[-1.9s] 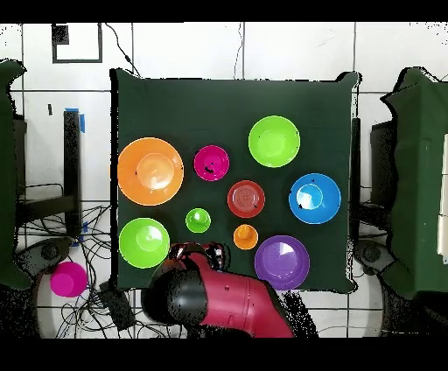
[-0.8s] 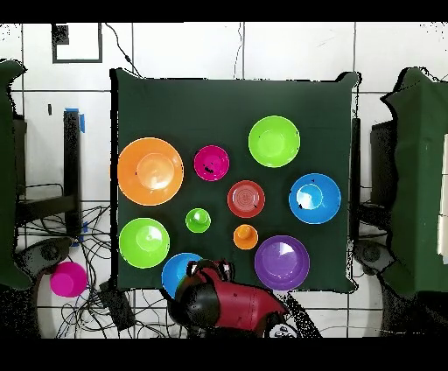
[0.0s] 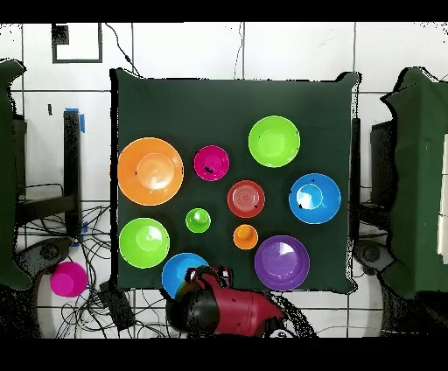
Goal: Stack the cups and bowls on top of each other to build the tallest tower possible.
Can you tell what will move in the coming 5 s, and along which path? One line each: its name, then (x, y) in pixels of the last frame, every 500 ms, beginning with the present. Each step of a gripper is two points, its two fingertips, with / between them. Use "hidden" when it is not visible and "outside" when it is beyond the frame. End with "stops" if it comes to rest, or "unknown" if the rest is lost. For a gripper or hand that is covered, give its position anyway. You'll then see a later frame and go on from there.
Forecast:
gripper: (204, 266)/(218, 266) (204, 262)/(218, 262) (205, 242)/(220, 242) (211, 233)/(225, 234) (215, 231)/(228, 232) (211, 230)/(224, 231) (210, 222)/(223, 223) (210, 217)/(223, 218) (208, 213)/(221, 214) (196, 219)/(210, 219) (196, 229)/(209, 229)

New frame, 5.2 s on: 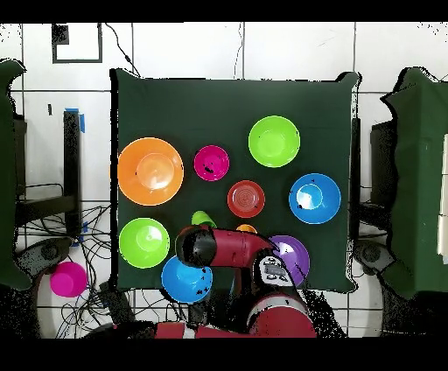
small green cup: (204, 225) (199, 232) (197, 232) (198, 228) hidden hidden hidden hidden hidden (208, 236) (208, 236)
gripper: (200, 234)/(213, 235) (199, 243)/(212, 243) (199, 245)/(212, 245) (198, 234)/(211, 235) (196, 231)/(210, 231) (194, 231)/(208, 231) (192, 232)/(205, 232) (202, 227)/(216, 228) (216, 227)/(230, 229) stops

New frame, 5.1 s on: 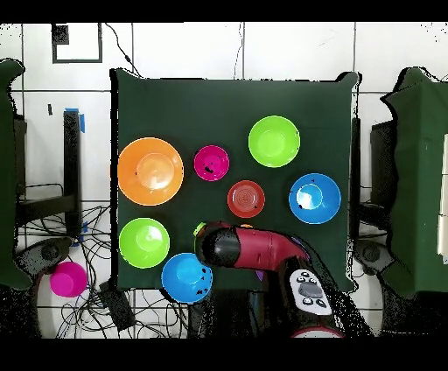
gripper: (217, 230)/(230, 231) (221, 233)/(235, 233) (224, 234)/(238, 235) (225, 230)/(239, 231) (230, 221)/(244, 221) (241, 225)/(255, 226) (242, 226)/(255, 227) (234, 222)/(248, 223) (235, 222)/(249, 223) (235, 222)/(248, 223) (233, 218)/(246, 219)

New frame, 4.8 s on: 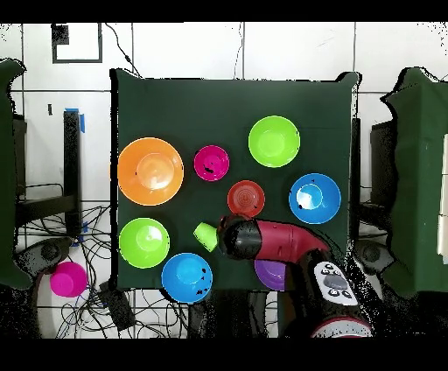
gripper: (234, 221)/(247, 221) (232, 218)/(246, 219) (232, 224)/(245, 225) (231, 231)/(245, 232) (227, 238)/(240, 239) (223, 246)/(236, 246) (221, 248)/(234, 249) (220, 248)/(233, 249) (230, 243)/(230, 243) (231, 240)/(231, 240) (232, 238)/(232, 238)

